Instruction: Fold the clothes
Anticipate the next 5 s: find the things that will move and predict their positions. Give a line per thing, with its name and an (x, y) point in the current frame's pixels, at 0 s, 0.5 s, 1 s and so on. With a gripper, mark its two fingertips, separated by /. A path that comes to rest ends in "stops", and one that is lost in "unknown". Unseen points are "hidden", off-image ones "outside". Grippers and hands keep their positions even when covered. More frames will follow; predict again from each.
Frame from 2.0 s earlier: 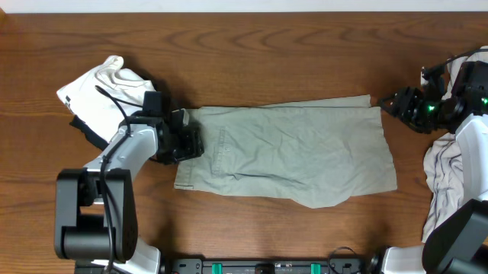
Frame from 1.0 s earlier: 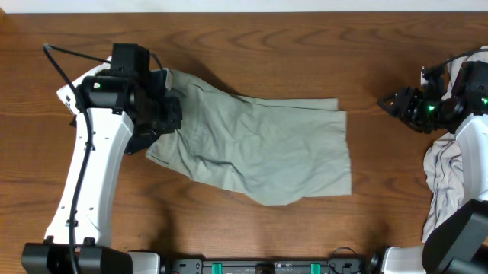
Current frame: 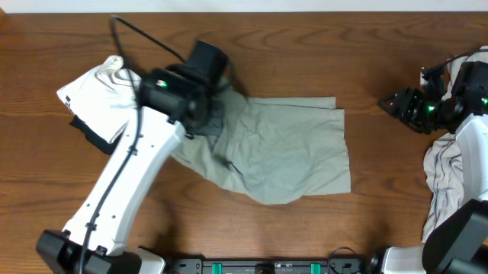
khaki green shorts: (265, 143) (257, 140) (254, 137) (260, 138) (260, 139) (260, 141) (259, 141) (256, 146) (253, 152) (251, 155) (251, 155)
robot's left gripper: (201, 121)/(202, 121) (172, 101)/(173, 101) (239, 114)/(240, 114) (282, 118)/(283, 118) (284, 134)/(292, 135) (260, 118)/(276, 120) (221, 120)/(222, 120) (222, 166)/(223, 166) (214, 185)/(215, 185) (228, 114)/(229, 114) (223, 124)/(224, 124)
robot's right gripper: (378, 102)/(391, 111) (378, 102)/(391, 112) (377, 103)/(391, 113) (377, 104)/(391, 114) (377, 104)/(391, 114) (377, 105)/(389, 113) (293, 129)/(300, 128) (286, 166)/(287, 165) (316, 164)/(316, 164) (279, 121)/(279, 121) (285, 137)/(285, 137)

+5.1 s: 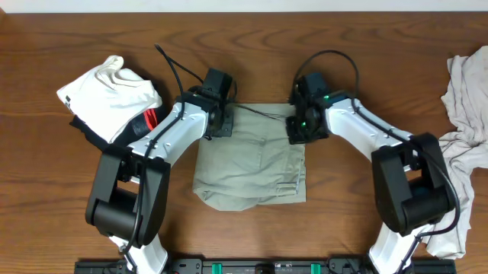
khaki green shorts: (251, 155) (251, 155) (251, 155) (251, 155) (268, 155) (279, 156) (280, 155) (280, 155) (279, 155) (277, 154) (213, 120)
robot's left gripper: (219, 126)/(220, 126) (185, 136)/(212, 136) (188, 159)/(220, 158) (197, 160)/(226, 158) (223, 158)/(238, 157) (234, 161)/(246, 161) (234, 159)/(250, 158) (230, 158)/(252, 153) (243, 156)/(257, 154) (251, 158)/(252, 158) (213, 99)/(213, 99)
robot's right gripper: (296, 137)/(296, 137) (325, 137)/(334, 138) (320, 137)/(335, 138) (320, 138)/(335, 139) (320, 138)/(335, 140) (308, 131)/(315, 132) (284, 136)/(284, 136) (280, 153)/(280, 153) (279, 153)/(279, 153) (282, 155)/(282, 155) (317, 119)/(320, 118)

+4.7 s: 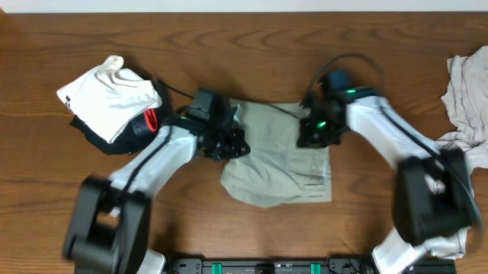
khaki green shorts: (276, 154) (172, 97) (136, 91) (122, 95) (121, 95) (124, 98) (127, 100) (126, 100) (125, 100) (123, 100) (118, 100)
robot's left gripper: (250, 148)/(251, 148) (164, 82)/(165, 82) (89, 90)/(89, 89) (87, 121)/(102, 101) (71, 102)/(71, 101) (101, 107)/(102, 106) (101, 116)/(103, 115) (70, 81)/(71, 80) (85, 113)/(86, 112) (88, 107)/(103, 99) (129, 123)/(163, 130)
robot's right gripper: (298, 144)/(299, 144) (319, 121)/(322, 121) (320, 122)/(322, 122) (320, 123)/(323, 122) (319, 116)/(322, 115) (318, 115)/(322, 115) (318, 115)/(322, 115) (318, 114)/(322, 114) (318, 116)/(321, 116) (316, 108)/(324, 108) (327, 99)/(349, 93)

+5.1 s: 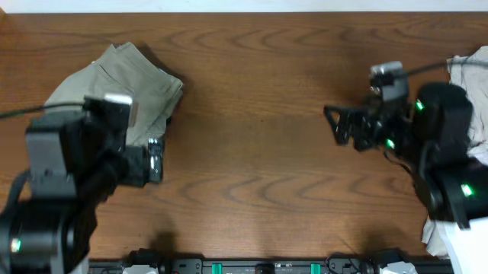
robot's left gripper: (117, 135)/(164, 142) (108, 144)/(159, 150) (108, 144)/(159, 150) (108, 144)/(158, 150) (108, 144)/(158, 150) (108, 144)/(158, 150) (108, 144)/(158, 150) (107, 144)/(158, 150) (107, 105)/(161, 115) (121, 136)/(170, 144) (133, 151)/(178, 159)
robot's right gripper: (325, 109)/(361, 99) (330, 138)/(370, 127) (331, 150)/(371, 140) (357, 144)/(400, 140) (347, 165)/(387, 161) stops

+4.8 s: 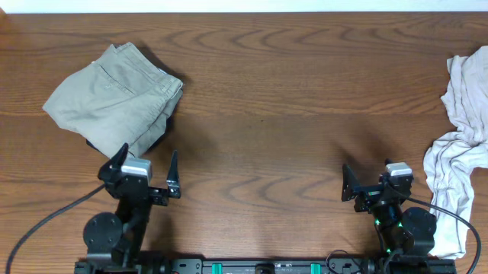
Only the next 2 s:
robot's left gripper: (131, 147)/(176, 155) (136, 152)/(180, 160) (146, 156)/(186, 164) stops

